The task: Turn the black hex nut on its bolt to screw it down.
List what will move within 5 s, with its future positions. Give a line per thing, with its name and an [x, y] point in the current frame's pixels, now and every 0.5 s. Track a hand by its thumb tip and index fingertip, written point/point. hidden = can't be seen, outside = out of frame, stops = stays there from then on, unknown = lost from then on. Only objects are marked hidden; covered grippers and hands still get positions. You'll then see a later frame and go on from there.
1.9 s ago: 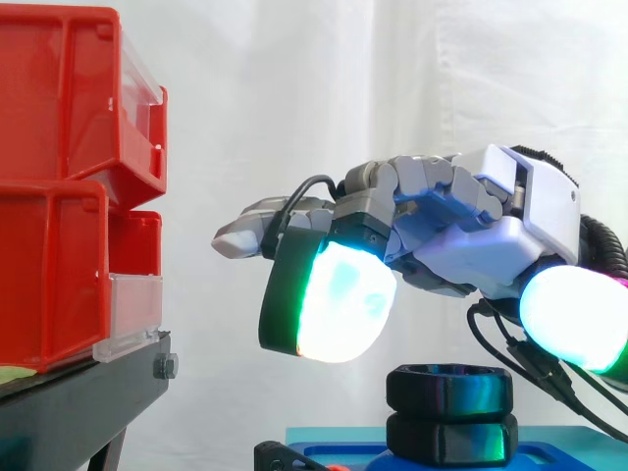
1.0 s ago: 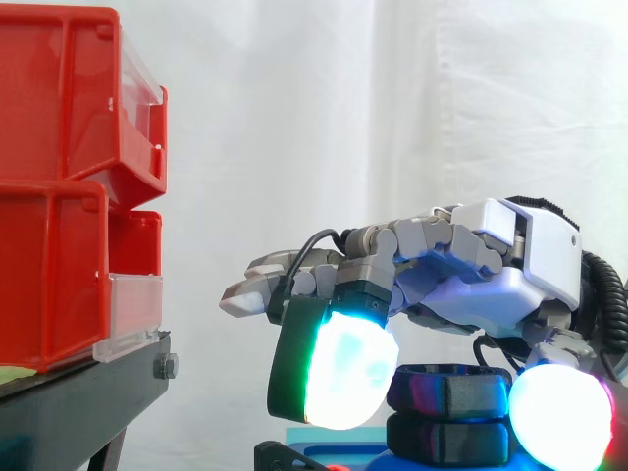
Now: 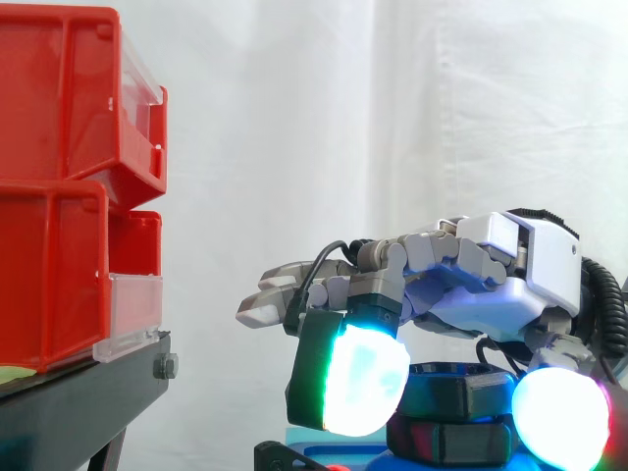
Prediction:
robot hand with glowing fingertips: [565, 447]/[353, 428] [581, 433]/[349, 427] [598, 414]/[347, 423] [613, 384]/[352, 408] [612, 378]/[360, 395] [604, 350]/[366, 362] [563, 289]/[338, 287] [499, 343]/[284, 345] [511, 370]/[294, 367] [524, 381]/[315, 375] [547, 407]/[330, 395]

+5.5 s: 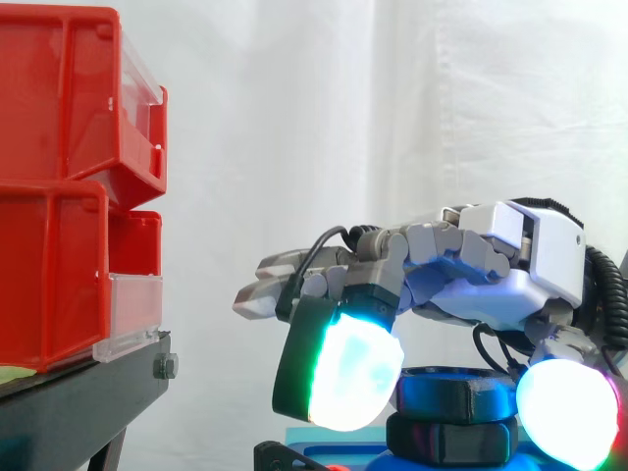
robot hand with glowing fingertips: [574, 442]/[339, 423] [559, 451]/[342, 424] [555, 454]/[347, 425] [555, 454]/[353, 426] [554, 454]/[359, 427] [560, 459]/[362, 426] [584, 387]/[374, 348] [593, 288]/[394, 258] [585, 329]/[424, 312] [626, 305]/[521, 301] [626, 231]/[576, 229]

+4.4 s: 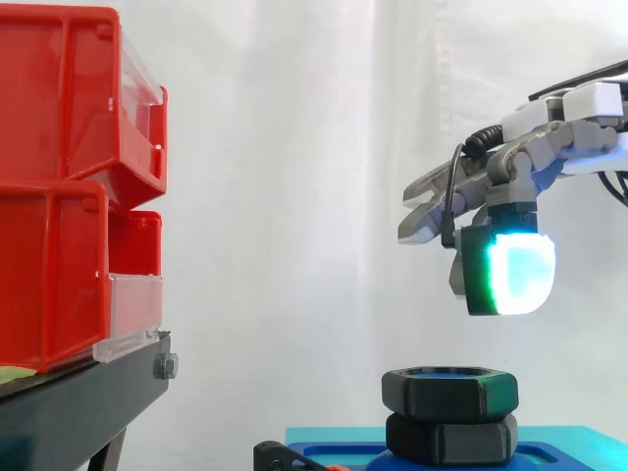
robot hand with glowing fingertips: [626, 314]/[514, 309] [626, 249]/[569, 248] [626, 108]/[624, 103] [626, 255]/[626, 248] [626, 288]/[626, 279] [626, 289]/[617, 275] [626, 289]/[603, 270] stops

